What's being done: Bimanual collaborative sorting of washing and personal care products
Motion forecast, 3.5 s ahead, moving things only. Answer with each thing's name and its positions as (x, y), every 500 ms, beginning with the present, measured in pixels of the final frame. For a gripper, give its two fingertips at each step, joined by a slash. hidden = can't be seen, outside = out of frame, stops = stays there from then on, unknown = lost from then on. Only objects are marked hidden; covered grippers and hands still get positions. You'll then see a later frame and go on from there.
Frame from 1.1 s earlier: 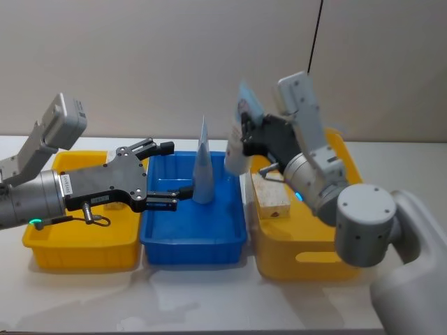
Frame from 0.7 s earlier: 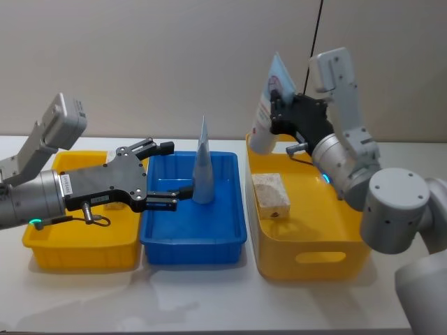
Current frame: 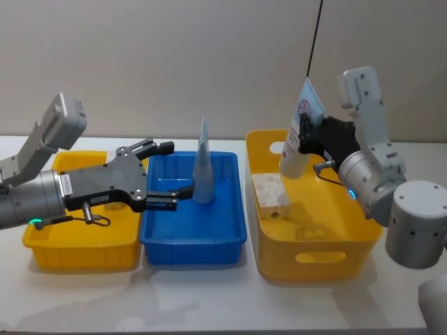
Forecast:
light blue and white tube with red logo: (301, 132) (331, 228) (321, 223) (314, 229) stops
robot's left gripper: (174, 146)/(191, 189) (174, 146)/(191, 189) (174, 145)/(191, 188) (164, 135)/(185, 175) (151, 128)/(177, 164) (147, 132)/(174, 165) (146, 136)/(175, 166) (146, 137)/(175, 167)
robot's right gripper: (306, 116)/(312, 114) (301, 125)/(326, 118) (291, 131)/(334, 119) (257, 138)/(300, 122) (226, 145)/(267, 127) (217, 148)/(255, 126) (212, 160)/(247, 134) (212, 166)/(245, 138)

